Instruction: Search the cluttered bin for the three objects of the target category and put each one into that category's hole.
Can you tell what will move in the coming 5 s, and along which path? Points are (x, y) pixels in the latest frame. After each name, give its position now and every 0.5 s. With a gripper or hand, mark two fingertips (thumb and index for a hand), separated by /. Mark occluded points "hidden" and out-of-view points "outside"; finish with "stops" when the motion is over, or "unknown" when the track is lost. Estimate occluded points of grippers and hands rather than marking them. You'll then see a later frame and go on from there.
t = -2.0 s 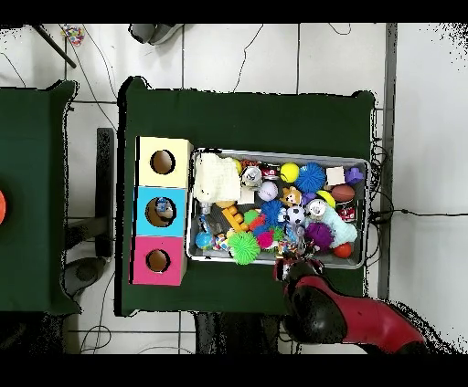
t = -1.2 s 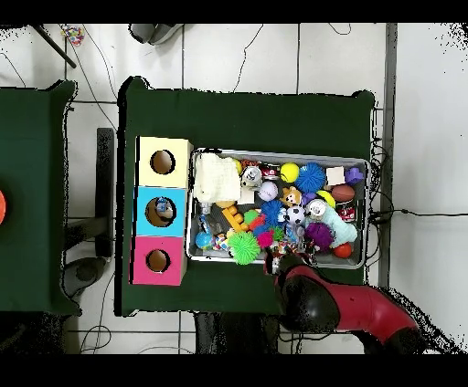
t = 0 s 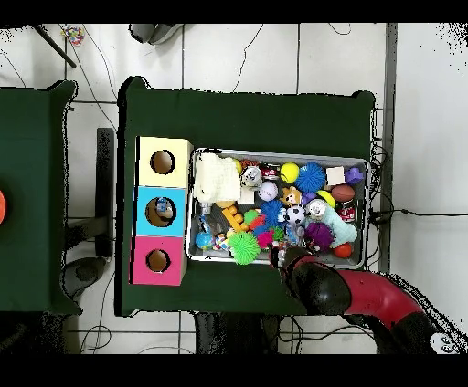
small clear plastic bottle: (294, 234) (294, 234) (294, 234) (294, 234) (295, 231) (297, 229) (298, 229) (299, 227) (299, 226) stops
multicoloured patterned toy: (288, 248) (288, 248) hidden hidden hidden hidden (290, 246) (290, 246) (290, 246) (290, 245) (291, 238)
gripper: (275, 244)/(289, 244) (283, 240)/(297, 240) (286, 232)/(300, 232) (278, 231)/(292, 231) (276, 230)/(289, 229) (275, 227)/(287, 226) (278, 239)/(291, 239) (290, 251)/(302, 252) (292, 256)/(304, 256) (288, 253)/(300, 253) (281, 238)/(293, 238)

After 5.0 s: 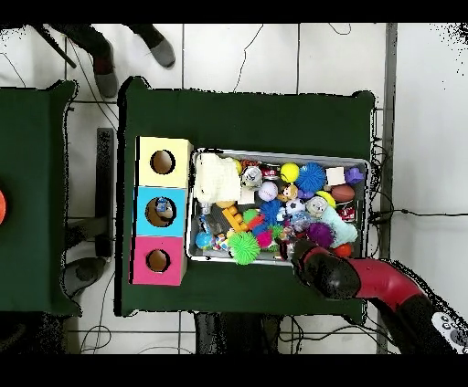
small clear plastic bottle: (300, 223) (299, 221) (306, 221) (316, 219) (322, 217) (329, 214) stops
multicoloured patterned toy: (291, 238) hidden (302, 228) (304, 226) (306, 224) (308, 223) (309, 218) stops
gripper: (281, 238)/(293, 238) (280, 227)/(292, 227) (289, 217)/(301, 218) (296, 216)/(307, 218) (302, 215)/(313, 217) (310, 215)/(322, 217) (313, 216)/(326, 217) (292, 230)/(306, 230) (286, 227)/(299, 227) (300, 226)/(313, 227) (313, 221)/(326, 222)

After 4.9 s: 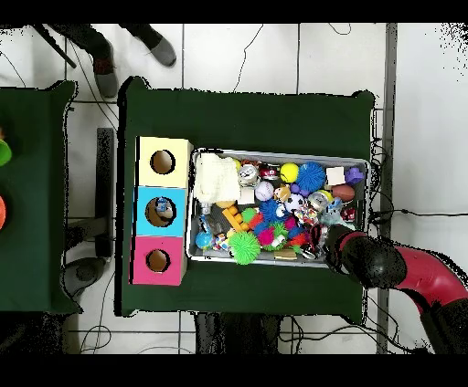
human hand: outside outside (1, 139)/(7, 135) (1, 135)/(5, 132) (2, 127)/(8, 124) (18, 56)/(40, 63) outside outside outside outside (6, 58)/(16, 77)
gripper: (311, 224)/(324, 225) (319, 205)/(332, 206) (326, 187)/(339, 189) (332, 184)/(345, 186) (337, 193)/(350, 194) (327, 200)/(340, 201) (319, 208)/(333, 209) (316, 212)/(329, 213) (320, 214)/(332, 214) (328, 216)/(340, 218) (333, 211)/(345, 213)

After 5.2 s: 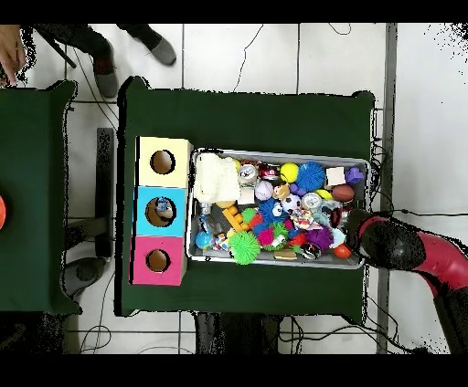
small clear plastic bottle: (326, 215) (321, 213) (319, 212) (319, 218) (317, 234) (315, 244) (310, 240) (276, 221) (258, 195) (260, 180) (227, 182)
silver drink can: (312, 202) (304, 208) (303, 208) (308, 207) (311, 207) (311, 207) (311, 207) (311, 207) hidden hidden hidden
human hand: (3, 67)/(14, 84) (7, 48)/(17, 66) (6, 50)/(16, 67) (3, 45)/(18, 54) outside outside outside outside outside outside outside
gripper: (329, 208)/(341, 209) (329, 201)/(332, 201) (326, 197)/(326, 197) (326, 200)/(326, 200) (317, 235)/(317, 235) (323, 245)/(323, 245) (314, 234)/(314, 234) (275, 212)/(275, 212) (262, 183)/(262, 183) (266, 166)/(266, 166) (232, 168)/(232, 168)

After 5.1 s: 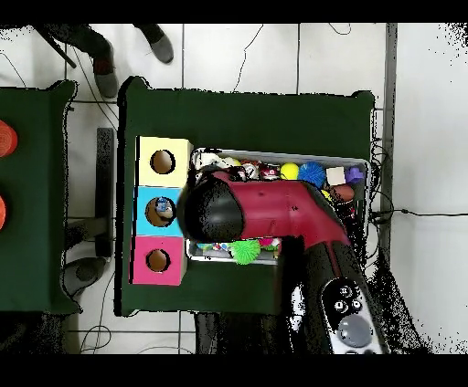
small clear plastic bottle: (221, 183) (179, 188) (172, 188) (187, 188) (193, 191) (193, 197) (195, 212) (186, 230) (169, 240) (157, 239) (149, 233)
orange plastic bowl: hidden hidden (26, 72) (31, 29) (19, 28) (18, 30) (16, 31) (20, 31) (20, 31) (22, 32) (25, 32)
gripper: (221, 169)/(222, 169) (177, 182)/(177, 181) (177, 180)/(177, 180) (194, 180)/(195, 180) (206, 181)/(206, 181) (205, 182)/(205, 182) (211, 196)/(211, 196) (197, 217)/(197, 217) (178, 231)/(178, 231) (158, 235)/(159, 235) (149, 228)/(149, 228)

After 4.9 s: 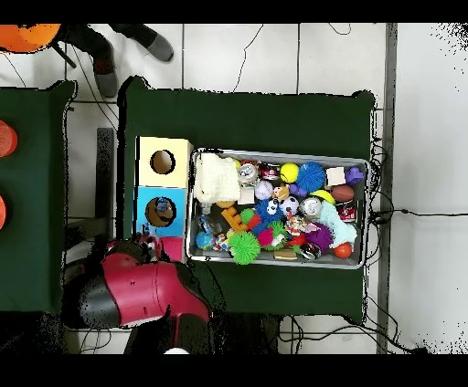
small clear plastic bottle: (148, 235) (151, 225) (162, 217) (164, 213) (160, 213) (163, 213) stops
orange plastic bowl: (24, 32) (28, 34) (36, 35) (42, 34) (46, 31) (35, 41) (26, 48) hidden hidden hidden hidden
gripper: (149, 232)/(149, 232) (152, 220)/(153, 220) (172, 210)/(173, 210) (175, 209)/(175, 209) (163, 217)/(163, 217) (168, 204)/(168, 204) (164, 207)/(175, 206) (163, 207)/(177, 206) (159, 217)/(175, 216) (154, 228)/(171, 226) (146, 237)/(164, 235)

